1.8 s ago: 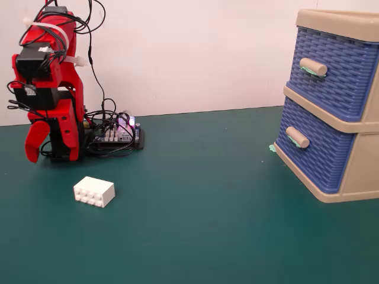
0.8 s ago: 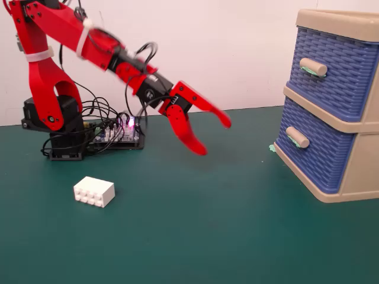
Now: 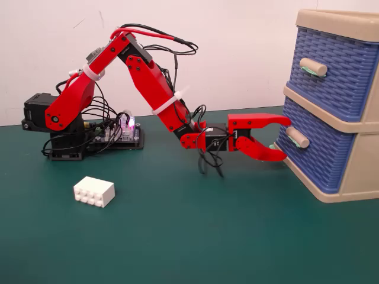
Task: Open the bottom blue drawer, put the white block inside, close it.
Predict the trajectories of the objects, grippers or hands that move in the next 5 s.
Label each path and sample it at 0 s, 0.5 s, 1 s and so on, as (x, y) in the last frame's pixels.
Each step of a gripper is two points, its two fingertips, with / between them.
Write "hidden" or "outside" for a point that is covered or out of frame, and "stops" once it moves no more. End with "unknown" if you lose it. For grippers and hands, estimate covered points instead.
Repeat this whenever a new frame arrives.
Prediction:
white block: (94, 192) (94, 192) (94, 192) (94, 192) (94, 192) (94, 192) (94, 192) (94, 192) (94, 192) (95, 192) (102, 176)
blue woven drawer: (349, 140) (349, 140) (349, 140) (310, 141) (283, 142) stops
gripper: (298, 145)/(296, 121) (309, 144)/(310, 128) (312, 143)/(313, 138) (260, 142)/(262, 138) (224, 136)/(230, 118) (132, 129)/(155, 115) (98, 154)/(122, 144) (90, 195)/(112, 183) (90, 206)/(113, 194) (89, 212)/(108, 201) (97, 208)/(108, 201)

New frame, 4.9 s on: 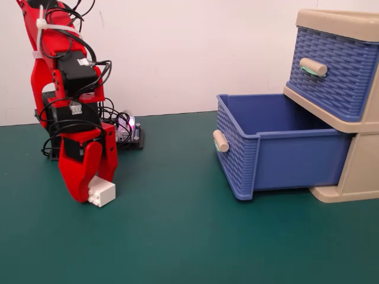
white block: (98, 191) (120, 115) (202, 79) (252, 101) (253, 144) hidden hidden hidden hidden hidden hidden
blue woven drawer: (282, 143) (282, 143) (282, 143) (282, 143) (282, 143) (305, 142) (331, 141) (349, 140) stops
gripper: (97, 208)/(108, 201) (96, 169)/(112, 165) (241, 59)/(253, 48) (259, 94)/(275, 82) (181, 87)/(205, 78) (205, 133)/(229, 126) (288, 142)/(308, 126) (270, 119)/(294, 103) (54, 116)/(91, 112) (40, 177)/(67, 176) (42, 171)/(68, 168)

